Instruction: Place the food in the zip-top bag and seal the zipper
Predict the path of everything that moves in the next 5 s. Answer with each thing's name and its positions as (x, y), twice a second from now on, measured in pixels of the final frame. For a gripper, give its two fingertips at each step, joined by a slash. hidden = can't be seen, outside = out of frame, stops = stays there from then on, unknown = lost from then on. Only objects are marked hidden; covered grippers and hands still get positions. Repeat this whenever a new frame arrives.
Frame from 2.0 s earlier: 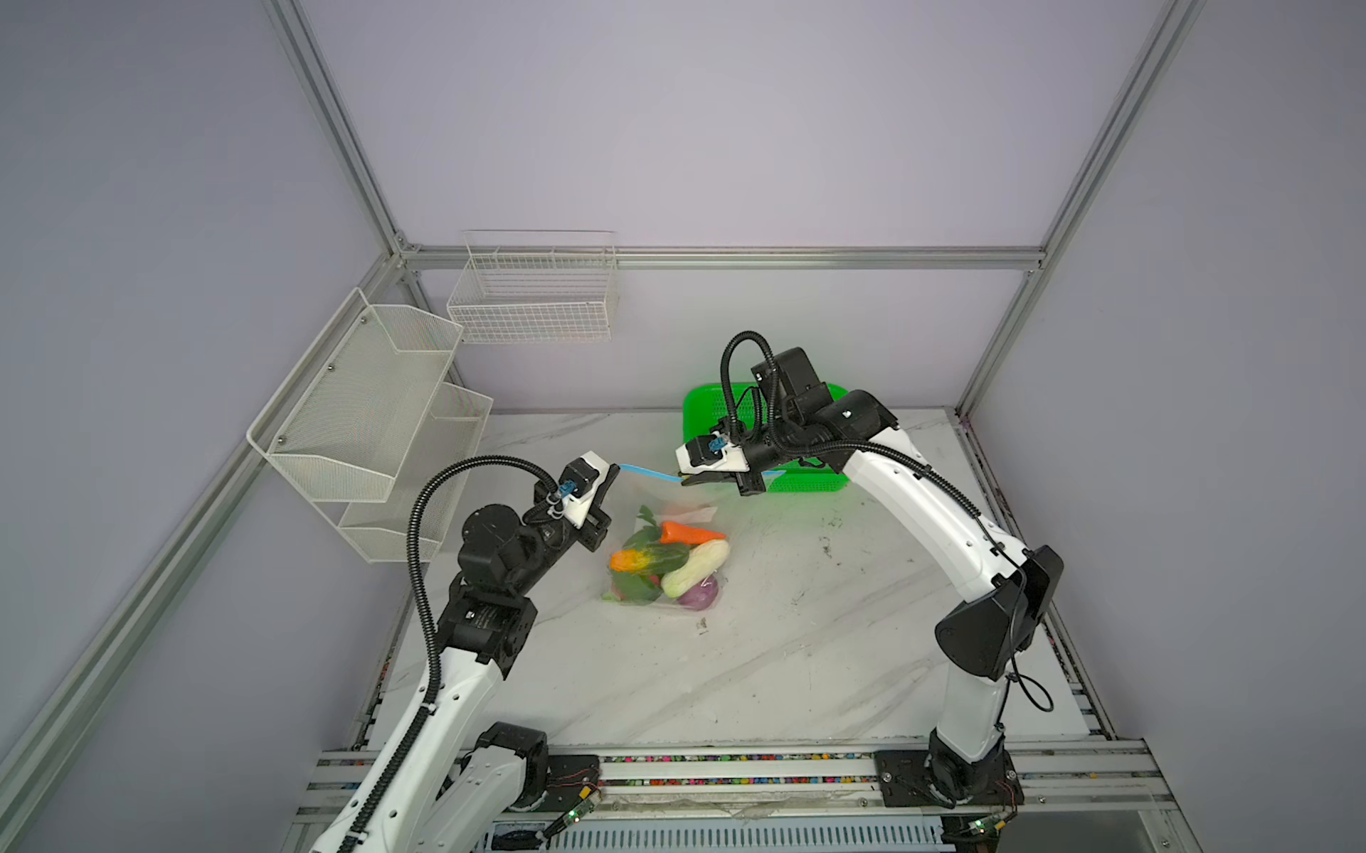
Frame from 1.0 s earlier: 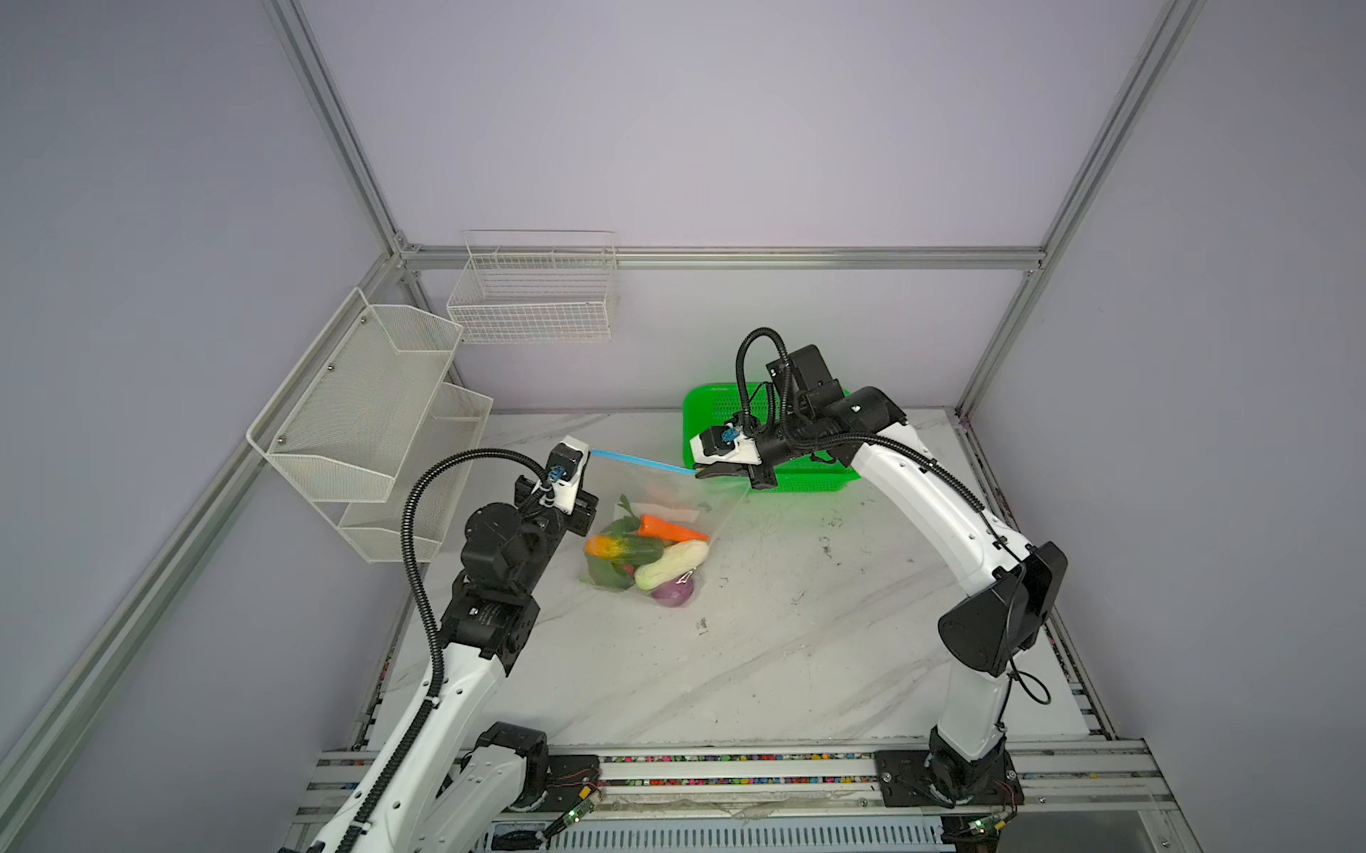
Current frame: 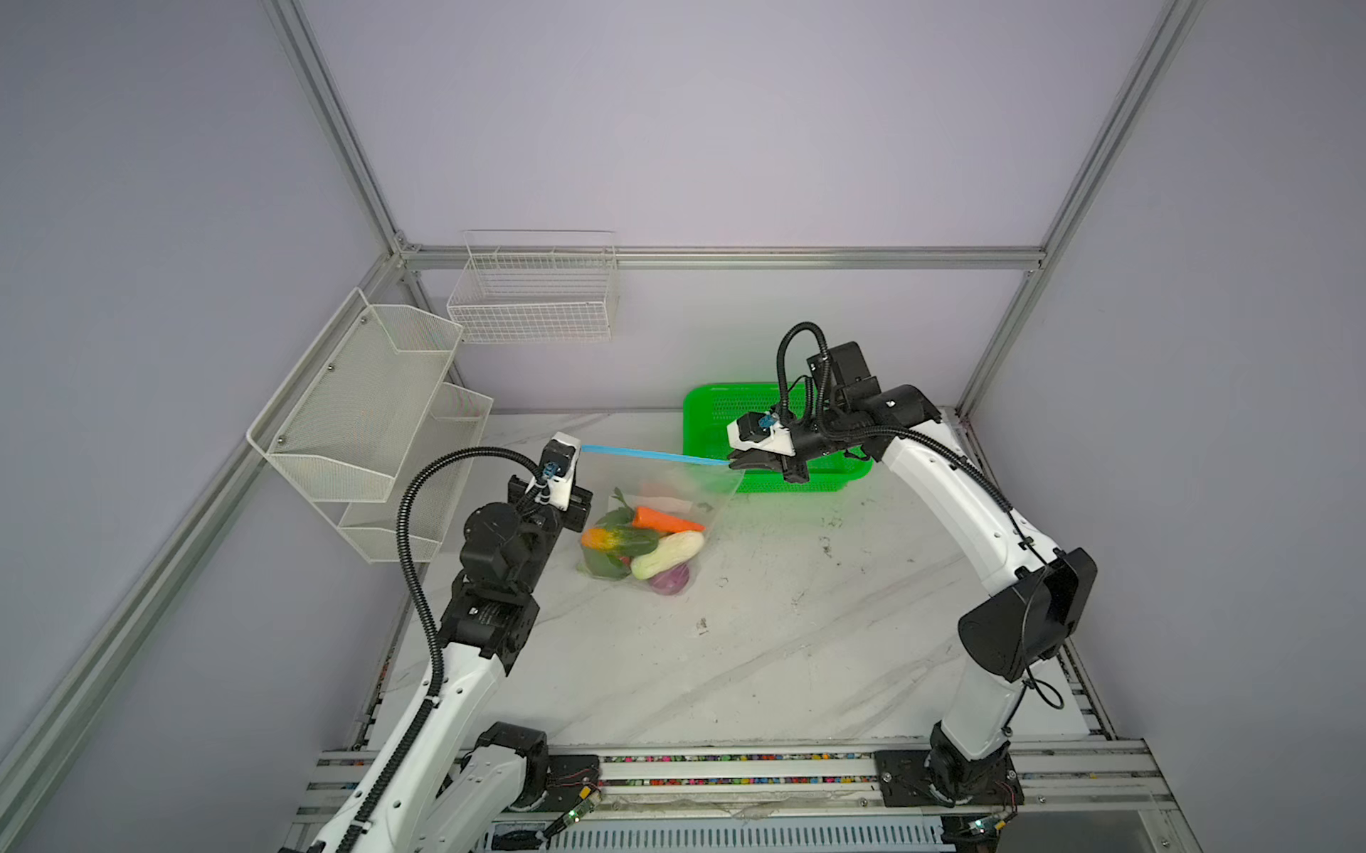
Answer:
clear zip-top bag with blue zipper: (653, 512) (655, 512) (654, 513) (642, 520) (642, 522) (642, 519) (642, 516) (643, 513) (644, 517) (640, 532) (627, 549)
orange carrot: (666, 520) (670, 520) (666, 521) (649, 525) (649, 527) (650, 523) (651, 520) (654, 519) (660, 535) (659, 566) (642, 583)
long white vegetable: (668, 554) (670, 552) (669, 553) (657, 557) (660, 559) (656, 555) (653, 551) (651, 548) (645, 556) (632, 575) (616, 593)
purple onion: (668, 576) (670, 574) (668, 574) (649, 578) (651, 582) (651, 578) (651, 574) (650, 572) (645, 576) (634, 590) (617, 609)
robot's left gripper: (574, 449)/(576, 450) (576, 449)/(577, 450) (584, 450)/(585, 451) (605, 458)/(606, 459) (605, 461)/(607, 462) (605, 461)/(607, 462) (567, 438)/(628, 477) (530, 455)/(593, 462) (525, 497)/(584, 489) (509, 508)/(570, 495) (500, 508)/(562, 493)
robot's right gripper: (732, 465)/(731, 460) (740, 465)/(739, 460) (742, 482)/(738, 450) (680, 469)/(677, 432) (664, 460)/(663, 445) (666, 460)/(665, 455) (669, 461)/(669, 460) (643, 481)/(644, 480) (634, 488)/(635, 488) (633, 481)/(634, 482) (606, 497)/(607, 498)

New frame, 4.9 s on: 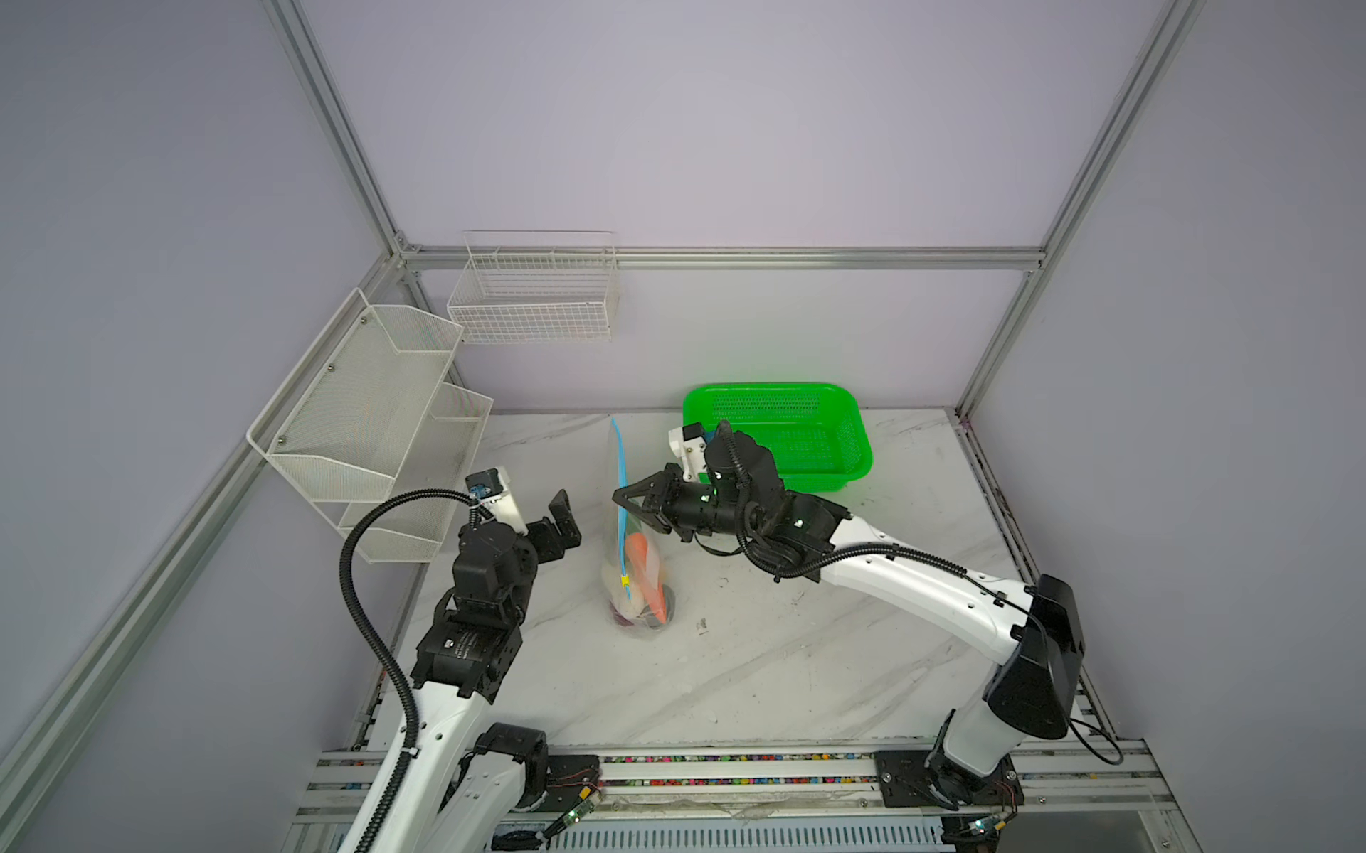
clear zip-top bag with blue zipper: (632, 544) (608, 572) (675, 569) (703, 574) (722, 576) stops
orange carrot: (647, 576) (623, 612) (683, 591) (707, 598) (728, 592) stops
long white vegetable: (623, 591) (589, 603) (649, 589) (671, 590) (691, 589) stops
purple onion: (625, 606) (585, 623) (613, 603) (632, 600) (650, 593) stops
orange-green papaya: (628, 554) (593, 565) (664, 548) (690, 554) (704, 561) stops
green leafy vegetable: (630, 550) (598, 559) (664, 544) (686, 548) (706, 546) stops
dark eggplant: (647, 593) (602, 614) (642, 603) (652, 600) (667, 595) stops
robot's left gripper: (502, 508)/(564, 493) (496, 508)/(559, 493) (507, 510)/(569, 497) (520, 513)/(579, 501) (526, 510)/(584, 500) (531, 509)/(588, 500) (535, 503)/(592, 495) (542, 496)/(598, 489) (539, 505)/(595, 497) (521, 526)/(576, 520) (515, 524)/(569, 517)
robot's right gripper: (614, 496)/(615, 497) (625, 530)/(625, 531) (734, 527)/(735, 528) (778, 558)/(779, 559) (805, 572)/(806, 573) (805, 569)/(812, 576) (824, 542)/(831, 548) (806, 557)/(811, 561) (811, 543)/(819, 547) (873, 482)/(903, 483) (882, 495)/(915, 496)

